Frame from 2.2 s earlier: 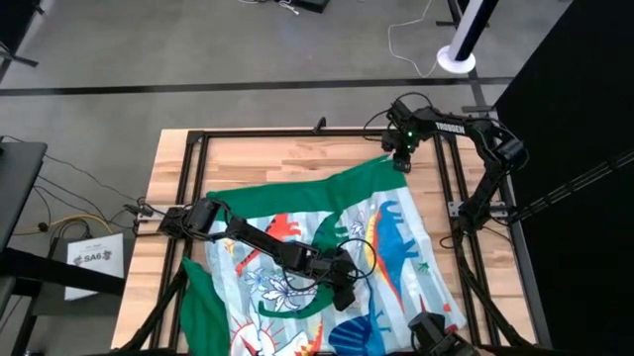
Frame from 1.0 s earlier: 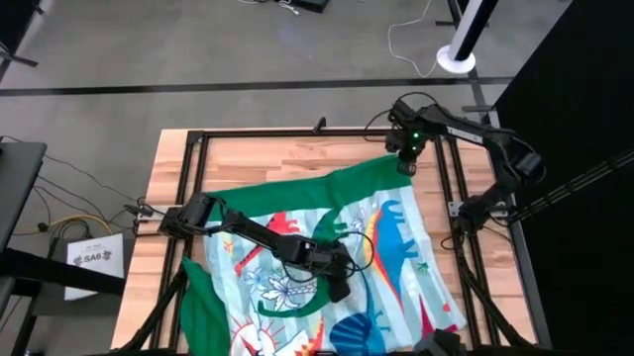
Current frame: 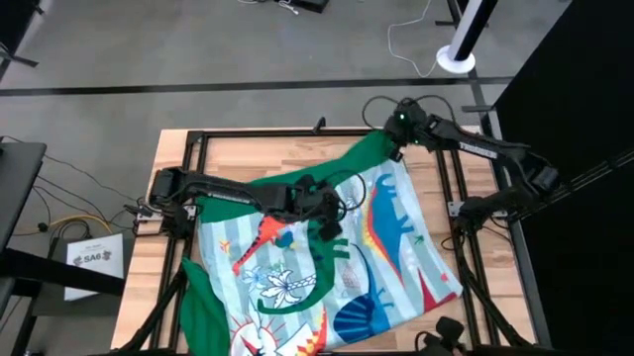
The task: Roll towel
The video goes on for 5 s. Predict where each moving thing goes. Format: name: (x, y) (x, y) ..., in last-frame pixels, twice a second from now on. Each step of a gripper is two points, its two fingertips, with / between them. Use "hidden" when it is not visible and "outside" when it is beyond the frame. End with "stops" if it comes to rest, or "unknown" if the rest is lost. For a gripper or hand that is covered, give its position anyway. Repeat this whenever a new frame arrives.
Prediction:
left gripper: (334, 220)/(332, 212) (331, 211)/(328, 203) (325, 205)/(321, 198) (327, 194)/(324, 187) (338, 177)/(334, 169) (348, 160)/(345, 152) (343, 155)/(342, 146) (328, 158)/(329, 146) (315, 165)/(315, 156) (312, 168)/(312, 160) (311, 170)/(312, 161)
right gripper: (385, 142)/(386, 139) (392, 148)/(393, 145) (391, 145)/(393, 141) (392, 161)/(395, 156) (396, 184)/(399, 177) (399, 207)/(403, 197) (399, 223)/(403, 212) (398, 233)/(402, 223) (396, 242)/(400, 233) (393, 246)/(397, 237) (391, 247)/(394, 239)

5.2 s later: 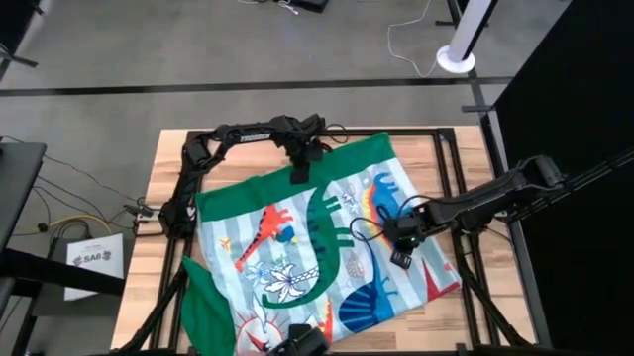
left gripper: (311, 171)/(312, 162) (291, 169)/(291, 161) (308, 164)/(309, 156) (306, 165)/(306, 157) (294, 161)/(292, 152) (300, 156)/(296, 146) (303, 156)/(297, 146) (308, 152)/(302, 143) (313, 149)/(306, 139) stops
right gripper: (390, 248)/(393, 239) (388, 251)/(391, 243) (379, 243)/(383, 234) (372, 231)/(376, 222) (372, 236)/(376, 227) (372, 241)/(376, 232) (370, 237)/(374, 228) stops

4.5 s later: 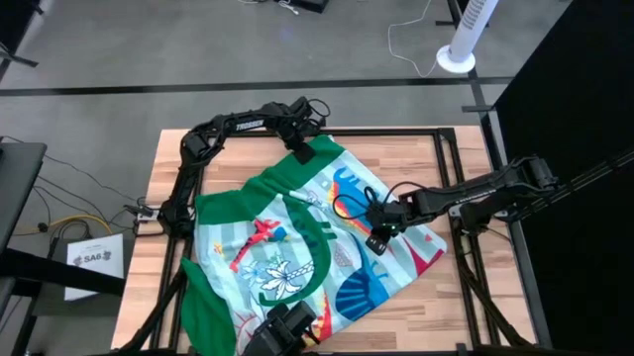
left gripper: (317, 146)/(309, 137) (315, 148)/(307, 138) (315, 148)/(308, 138) (316, 148)/(308, 138) (317, 147)/(309, 138) (318, 145)/(310, 137) (319, 144)/(311, 136) (319, 143)/(311, 135) (319, 145)/(312, 137) (317, 141)/(314, 137) (317, 134)/(315, 131)

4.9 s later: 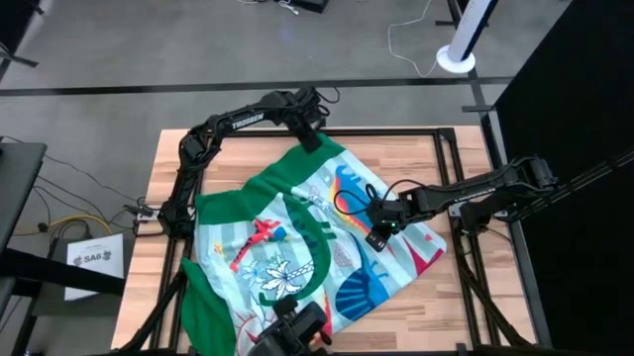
left gripper: (317, 133)/(315, 131) (315, 134)/(313, 132) (311, 141)/(308, 137) (304, 154)/(302, 148) (298, 166)/(296, 159) (296, 174)/(295, 167) (297, 182)/(296, 175) (297, 189)/(296, 182) (299, 184)/(297, 177) (300, 176)/(297, 169) (303, 189)/(302, 182)
right gripper: (369, 231)/(372, 222) (369, 230)/(372, 222) (368, 223)/(372, 215) (368, 219)/(373, 211) (369, 215)/(374, 207) (375, 216)/(379, 208) (381, 219)/(385, 210) (387, 222)/(390, 213) (386, 247)/(389, 238) (383, 277)/(386, 269) (371, 243)/(374, 234)

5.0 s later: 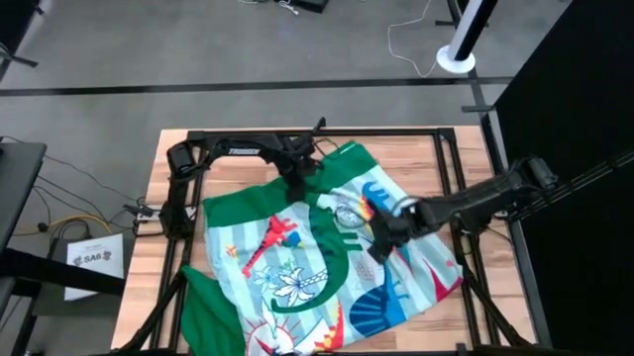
dinosaur print towel: (310, 262) (303, 257) (307, 261) (310, 265) (311, 266) (311, 266) (312, 264) (312, 261) (313, 254) (313, 251) (312, 248)
left gripper: (303, 189)/(302, 182) (285, 164)/(282, 157) (285, 172)/(283, 164) (284, 179)/(284, 172) (280, 177)/(280, 169) (279, 174)/(277, 166) (279, 171)/(277, 163) stops
right gripper: (371, 243)/(374, 234) (363, 222)/(368, 213) (372, 196)/(376, 186) (381, 170)/(384, 159) (382, 162)/(384, 153) (381, 159)/(383, 153) (376, 145)/(378, 141) (370, 139)/(371, 136) (370, 123)/(372, 120) (368, 126)/(370, 123) (363, 116)/(365, 113)

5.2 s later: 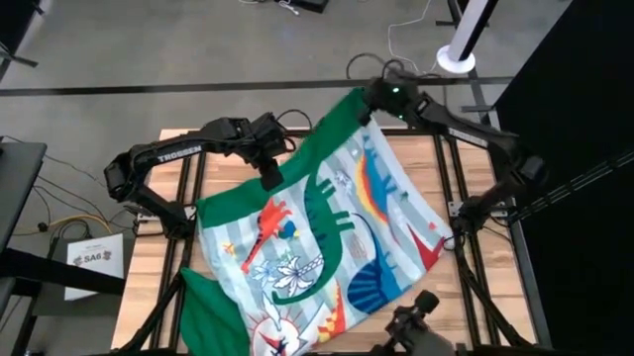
dinosaur print towel: (311, 245) (311, 248) (311, 248) (311, 248) (311, 248) (310, 249) (303, 254) stops
left gripper: (282, 169)/(279, 161) (281, 174)/(278, 166) (272, 191)/(268, 183) (259, 201)/(255, 193) (266, 199)/(262, 191) (284, 218)/(280, 211) (266, 224)/(263, 218) (296, 209)/(294, 202) (318, 198)/(316, 190) (316, 197)/(314, 189) (309, 199)/(309, 191)
right gripper: (362, 102)/(364, 99) (356, 129)/(358, 125) (362, 133)/(366, 126) (385, 150)/(389, 140) (404, 229)/(407, 219) (396, 255)/(400, 246) (397, 277)/(401, 269) (389, 262)/(393, 254) (389, 260)/(393, 251) (388, 248)/(392, 239) (379, 224)/(383, 216)

